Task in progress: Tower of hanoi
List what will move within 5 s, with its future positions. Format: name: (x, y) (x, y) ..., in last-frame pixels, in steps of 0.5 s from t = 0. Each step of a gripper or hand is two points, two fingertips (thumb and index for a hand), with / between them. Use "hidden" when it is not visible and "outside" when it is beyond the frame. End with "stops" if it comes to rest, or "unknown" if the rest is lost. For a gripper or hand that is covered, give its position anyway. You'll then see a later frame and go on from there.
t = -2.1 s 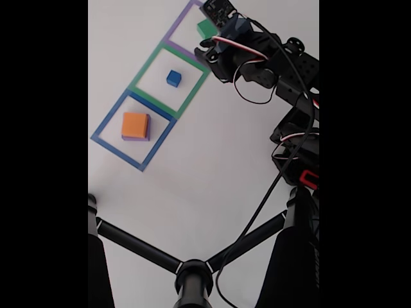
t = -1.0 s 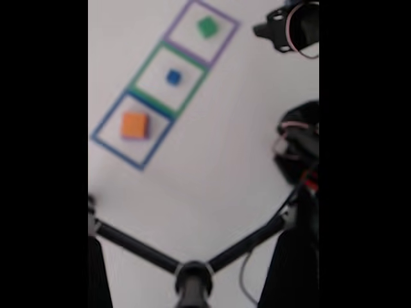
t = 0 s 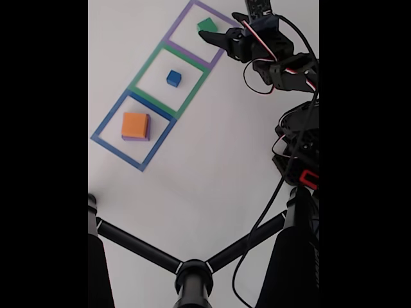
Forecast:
green cube: (207, 29) (207, 29) (207, 29) (207, 29) (207, 29) (207, 29) (208, 28) (209, 28) (201, 16) (191, 24) (181, 57)
black robot gripper: (199, 33)/(232, 14) (200, 31)/(231, 15) (195, 34)/(226, 17) (194, 35)/(222, 19) (193, 35)/(219, 21) (193, 34)/(216, 22) (198, 32)/(216, 23) (200, 33)/(216, 24) (191, 22)/(208, 11) (183, 33)/(200, 15) (174, 69)/(188, 44)

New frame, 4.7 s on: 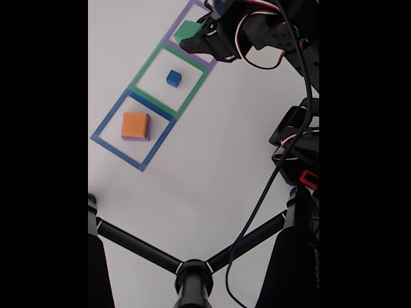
green cube: (188, 34) (176, 73) (162, 93) (139, 103) (126, 110) (129, 116) (132, 121) stops
black robot gripper: (180, 44)/(197, 22) (170, 85)/(181, 59) (157, 105)/(165, 78) (134, 115)/(142, 92) (123, 120)/(129, 98) (125, 125)/(131, 104) (127, 131)/(133, 109) (128, 130)/(135, 107) (124, 135)/(131, 104) (119, 123)/(124, 94) (162, 83)/(165, 70)

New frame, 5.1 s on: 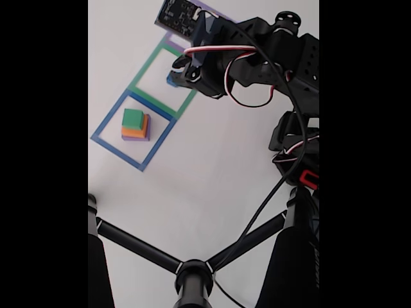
black robot gripper: (171, 74)/(173, 65) (167, 75)/(176, 58) (163, 75)/(180, 51) (159, 77)/(181, 46) (156, 85)/(176, 54) (158, 87)/(178, 57) (159, 88)/(177, 61) (158, 90)/(176, 63) (161, 88)/(178, 64) (163, 87)/(177, 67) (165, 83)/(177, 68)

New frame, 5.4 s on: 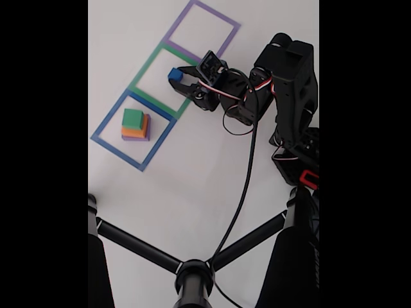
small blue cube: (175, 76) (171, 76) (150, 60) (141, 67) (142, 88) (136, 102) (132, 112) (129, 110) (133, 112) stops
black robot gripper: (169, 80)/(177, 69) (165, 80)/(173, 69) (143, 65)/(152, 52) (134, 75)/(142, 56) (135, 97)/(141, 76) (130, 110)/(135, 91) (126, 120)/(130, 103) (124, 117)/(128, 101) (127, 119)/(131, 103) (128, 124)/(134, 104) (116, 111)/(122, 90)

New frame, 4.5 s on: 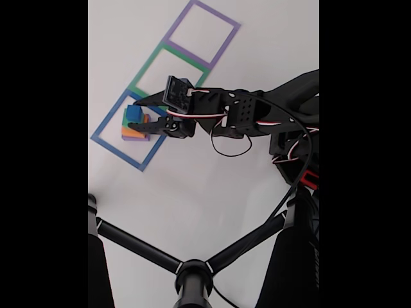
black robot gripper: (128, 124)/(134, 104) (116, 111)/(122, 90) (104, 98)/(110, 77) (143, 85)/(145, 72) (162, 84)/(164, 76) (172, 85)/(175, 79) (182, 75)/(183, 71) (193, 77)/(195, 74) (202, 90)/(204, 86) (212, 102)/(213, 98) (219, 112)/(221, 108)

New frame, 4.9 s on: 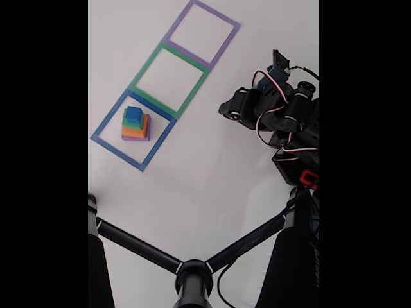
human hand: outside outside outside outside outside outside outside outside (316, 182)/(302, 170) (314, 148)/(304, 138) (319, 86)/(308, 78)

